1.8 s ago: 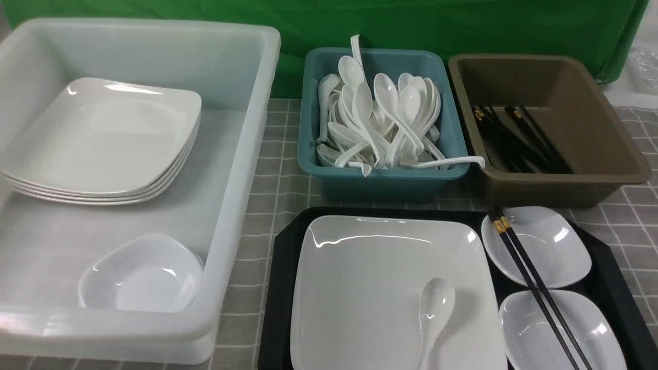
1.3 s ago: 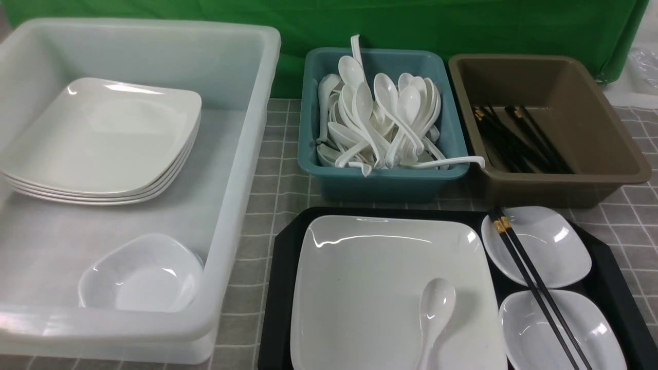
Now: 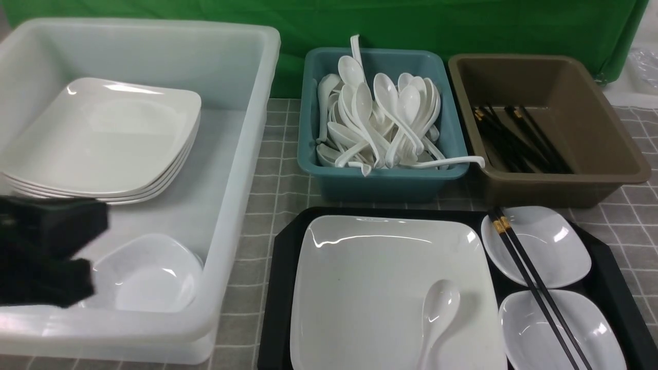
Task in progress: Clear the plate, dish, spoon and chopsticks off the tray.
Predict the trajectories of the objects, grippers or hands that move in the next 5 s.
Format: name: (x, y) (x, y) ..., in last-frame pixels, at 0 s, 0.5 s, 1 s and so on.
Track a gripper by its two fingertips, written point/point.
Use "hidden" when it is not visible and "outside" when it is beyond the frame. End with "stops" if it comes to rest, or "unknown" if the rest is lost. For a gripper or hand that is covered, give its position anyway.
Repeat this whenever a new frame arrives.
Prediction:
black chopsticks with gold bands: (541, 292) (541, 292) (541, 292) (541, 292) (541, 260) (541, 207) (541, 154) (533, 142) (527, 141) stops
robot's left gripper: (101, 217)/(102, 217) (213, 244)/(214, 244) (222, 230)/(223, 230) (162, 229)/(162, 230) (155, 261)/(156, 262) (155, 258)/(155, 259) (139, 190)/(139, 191) (107, 121)/(108, 122) (111, 134)/(111, 135) (119, 173)/(120, 174) (121, 177)/(122, 178)
robot's right gripper: outside outside (649, 309)/outside (520, 250)/(551, 244) (507, 253)/(536, 249) (517, 269)/(529, 266) (502, 189)/(512, 186) (534, 15)/(544, 16) (551, 55)/(577, 55) (552, 367)/(576, 340) outside/(545, 369)

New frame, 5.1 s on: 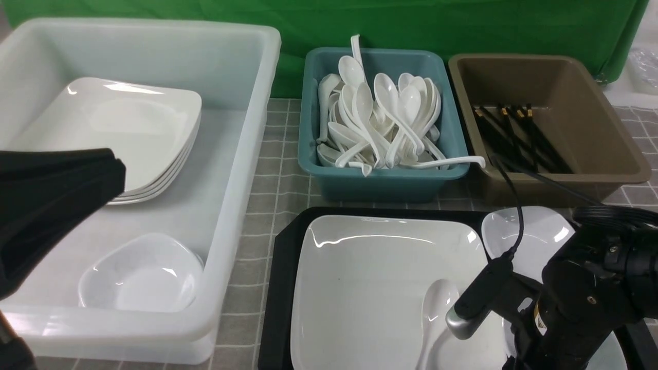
small white dish: (561, 335) (600, 321) (175, 113) (142, 221) (142, 238) (138, 274) stops
small white dish: (536, 246) (536, 246) (536, 246) (536, 246) (536, 246) (536, 246) (536, 246) (536, 246) (532, 241) (283, 147) (171, 183)
robot's left gripper: (121, 177)/(121, 178) (119, 183)/(120, 184) outside outside outside outside outside outside outside outside outside
robot's right gripper: outside/(544, 369) (578, 349)/(582, 344) (214, 175)/(218, 168) (111, 248)/(114, 242) (125, 265)/(139, 235) (147, 166)/(169, 137) (521, 282)/(542, 257) (513, 287)/(533, 259) (518, 273)/(523, 265) (341, 177)/(345, 170) (77, 242)/(80, 236)

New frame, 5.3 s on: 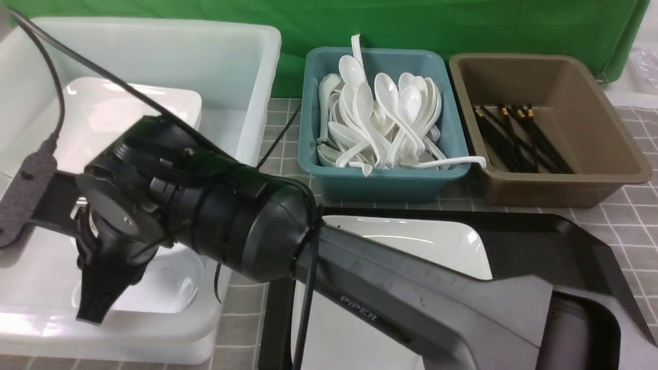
small white dish: (134, 228) (138, 271) (138, 271) (138, 271) (138, 271) hidden (138, 271) stops
white soup spoon: (437, 325) (437, 325) (437, 325) (437, 325) (437, 325) (437, 333) (438, 140) (374, 107) hidden (325, 119) (325, 119)
robot's left gripper: outside outside (76, 270)/(77, 271) (336, 296)/(337, 297) (425, 364)/outside (408, 362)/outside (449, 190)/(456, 195) (352, 54)/(382, 63) (373, 141)/(374, 143) outside (312, 361)/outside
robot's right gripper: (109, 263)/(114, 252) (111, 215)/(136, 177) (433, 171)/(446, 155) outside outside outside outside outside outside outside outside

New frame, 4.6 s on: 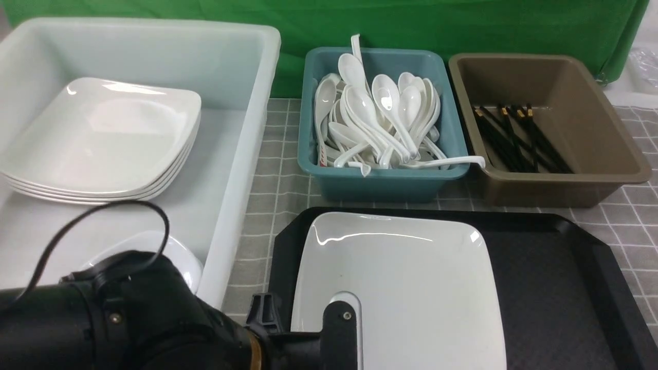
large white square plate: (397, 298) (397, 298) (397, 298) (397, 298) (397, 298) (398, 295) (401, 288) (407, 233) (413, 179) (280, 86) (137, 120)
robot's left gripper: outside (313, 361)/outside (319, 361)/outside outside outside (321, 351)/outside (322, 361)/outside outside (337, 352)/(337, 357) (223, 142)/(224, 146) (145, 152)/(146, 155)
robot's right gripper: outside outside outside outside outside outside outside outside outside outside (592, 244)/(594, 241)

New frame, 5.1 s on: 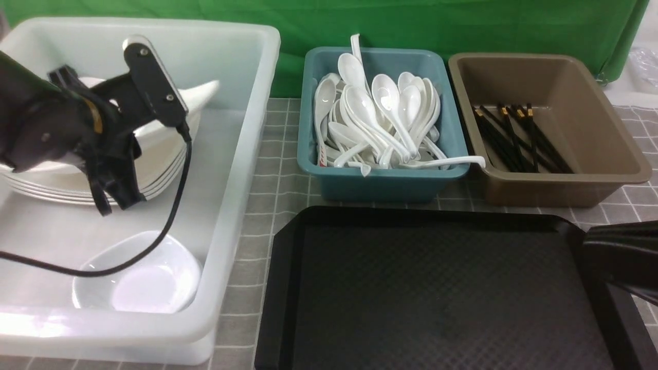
robot's left gripper: (137, 154)/(139, 157) (140, 164)/(143, 169) (130, 142)/(165, 181) (136, 117)/(144, 122) (107, 223)/(108, 224) (131, 278)/(132, 278) (133, 290)/(134, 291) (133, 289)/(134, 290) (132, 286)/(133, 286) outside outside
robot's right gripper: (594, 250)/(596, 247) (592, 263)/(595, 259) (588, 276)/(591, 271) (590, 286)/(595, 277) (589, 289)/(597, 276) (656, 232)/outside outside outside outside stops

